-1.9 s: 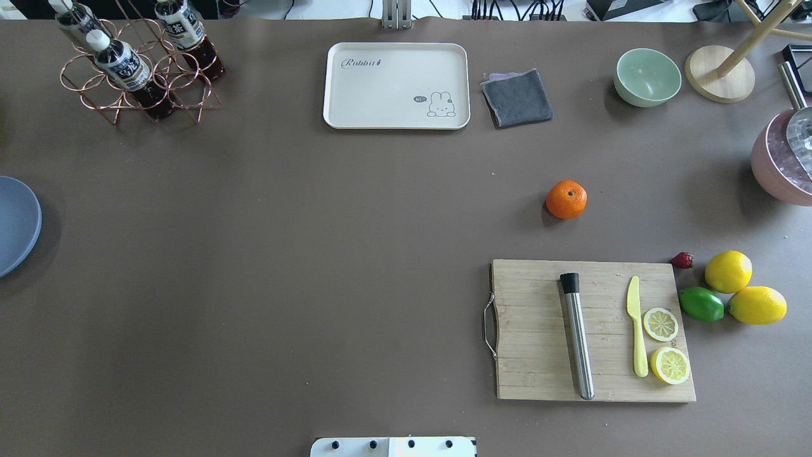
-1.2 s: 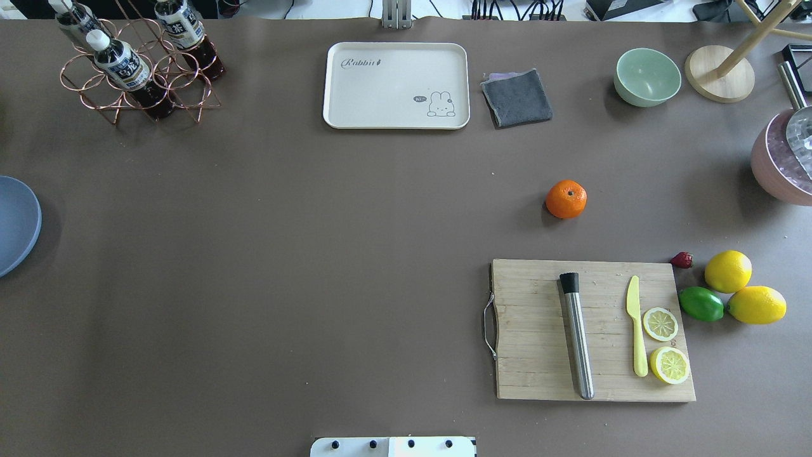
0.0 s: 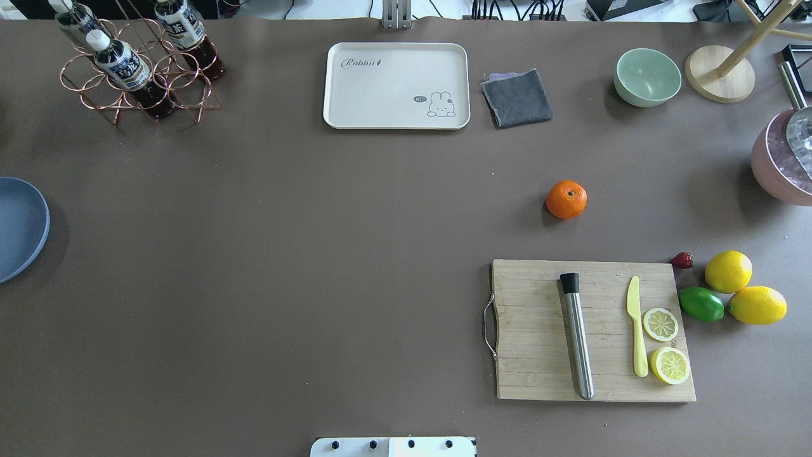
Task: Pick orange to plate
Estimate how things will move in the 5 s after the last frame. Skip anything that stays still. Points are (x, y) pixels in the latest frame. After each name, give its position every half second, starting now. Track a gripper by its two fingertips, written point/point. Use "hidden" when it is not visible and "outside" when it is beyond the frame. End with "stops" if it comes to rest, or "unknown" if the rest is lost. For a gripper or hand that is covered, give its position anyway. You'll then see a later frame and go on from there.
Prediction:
blue plate: (0, 232) (68, 187) (217, 172) (335, 200) (386, 227) (393, 232) stops
orange: (566, 199) (566, 199) (566, 199) (566, 199) (566, 199) (557, 199) (547, 198) (517, 207) (463, 226) (408, 245) (401, 241)
robot's left gripper: outside outside (165, 182)/(166, 182) (283, 223)/(285, 222) (331, 247)/(333, 246) (339, 254)/(341, 253) (336, 256)/(353, 249) (286, 219)/(328, 198) (231, 201)/(273, 185) stops
robot's right gripper: outside outside (742, 136)/(776, 125) (622, 156)/(658, 150) (559, 183)/(596, 178) (540, 196)/(578, 192) (540, 198)/(571, 194) (485, 195)/(517, 194) (385, 230)/(422, 231) (372, 245)/(409, 245) (380, 237)/(416, 238)

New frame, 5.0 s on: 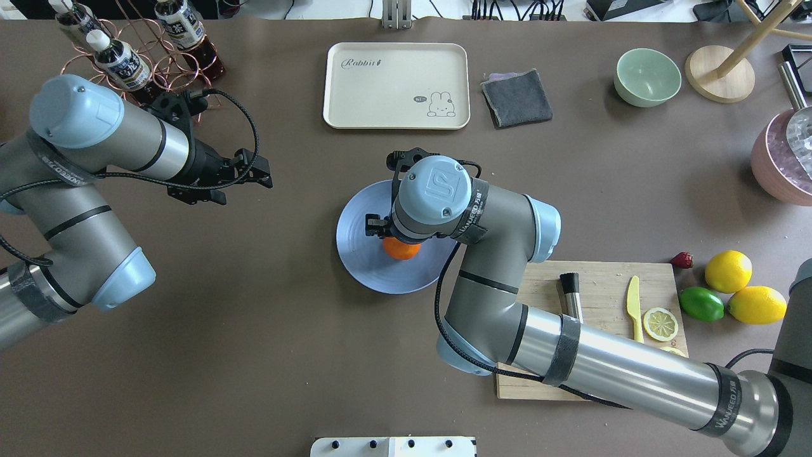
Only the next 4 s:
robot's left gripper: (227, 200)/(270, 185) (223, 195)/(266, 179) (154, 151)/(202, 141) outside/(29, 121) outside outside outside outside outside
robot's right gripper: (381, 235)/(417, 236) (404, 202)/(451, 206) (577, 137)/(622, 138) (772, 121)/outside outside outside outside stops

